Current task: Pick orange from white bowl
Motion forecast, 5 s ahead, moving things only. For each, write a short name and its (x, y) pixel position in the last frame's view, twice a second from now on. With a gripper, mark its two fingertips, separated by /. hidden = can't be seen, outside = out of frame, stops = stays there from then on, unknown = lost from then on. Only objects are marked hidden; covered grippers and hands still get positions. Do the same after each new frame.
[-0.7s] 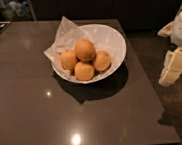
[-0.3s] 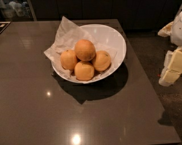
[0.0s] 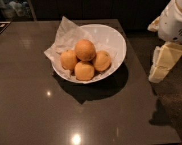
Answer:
white gripper with beige fingers: (154, 80)/(150, 29) (136, 75)/(128, 23) (125, 71)/(117, 19) (116, 65)/(110, 15) (106, 60)/(102, 14) (100, 59)/(97, 19) (96, 59)/(94, 23) (92, 60)/(92, 26) (89, 61)/(89, 30) (87, 63)/(86, 35) (86, 61)/(86, 43)

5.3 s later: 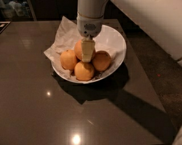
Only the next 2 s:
orange: (85, 50) (87, 48) (92, 49) (87, 52) (82, 54)
white gripper with beige fingers: (86, 61)/(86, 43) (89, 60)/(88, 41) (95, 63)/(93, 40) (89, 66)/(89, 40) (84, 70)/(85, 40)

